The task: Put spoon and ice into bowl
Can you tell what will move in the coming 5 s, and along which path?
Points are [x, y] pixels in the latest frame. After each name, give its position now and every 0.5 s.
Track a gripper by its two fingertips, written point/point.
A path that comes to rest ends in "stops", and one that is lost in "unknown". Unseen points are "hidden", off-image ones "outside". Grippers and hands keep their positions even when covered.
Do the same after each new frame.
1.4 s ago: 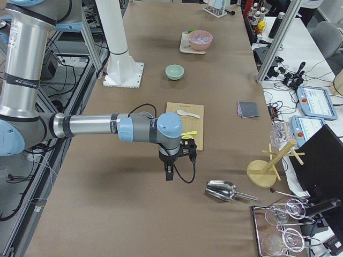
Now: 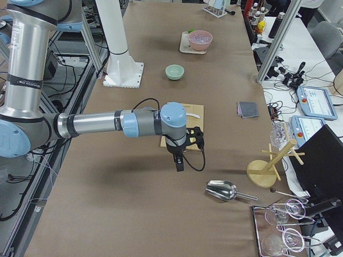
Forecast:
robot's left gripper: outside outside outside [205, 1]/[199, 5] [206, 17]/[199, 22] [203, 26]/[194, 30] [202, 30]/[193, 33] [201, 31]/[193, 34] [200, 32]/[191, 36] stops
robot's right gripper: [176, 150]/[179, 168] [188, 139]/[195, 155] [198, 117]/[207, 131] [197, 99]/[204, 111] [194, 93]/[200, 104] stops

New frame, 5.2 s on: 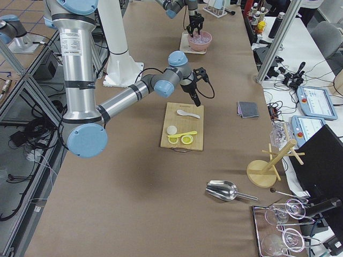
clear ice cube: [196, 36] [196, 36] [196, 34] [197, 30] [192, 36] [185, 46] hidden hidden hidden hidden hidden
robot's left gripper: [198, 34]/[192, 36] [197, 35]/[193, 36] [198, 31]/[193, 33] [199, 27]/[195, 28] [192, 36]/[190, 36] [183, 53]/[182, 54] [176, 65]/[175, 66] [175, 67]/[173, 68] [175, 67]/[173, 68] [178, 59]/[175, 59] [193, 39]/[191, 40]

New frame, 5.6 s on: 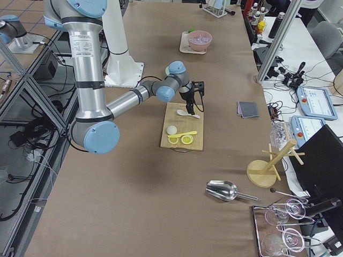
white spoon: [188, 114] [188, 114] [188, 114] [188, 114] [188, 107] [189, 93] [184, 83] [179, 74] [177, 71] [177, 74] [177, 74]
robot's left gripper: [204, 4]/[200, 8] outside outside outside outside outside outside outside outside stops
robot's right gripper: [194, 103]/[193, 114] [193, 107]/[192, 118] [193, 111]/[191, 120] [192, 115]/[192, 117] [193, 109]/[193, 111] [194, 96]/[193, 98] [185, 80]/[184, 81] [180, 71]/[178, 72] [179, 70]/[178, 71] [183, 67]/[177, 73] [192, 65]/[187, 72]

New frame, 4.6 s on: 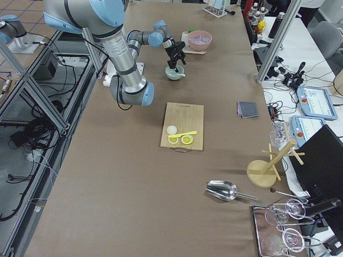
robot's right gripper: [185, 65]/[178, 72] [194, 66]/[190, 73] [202, 78]/[202, 86] [206, 107]/[211, 118] [192, 139]/[198, 153] [174, 154]/[177, 172] [172, 154]/[174, 172] stops

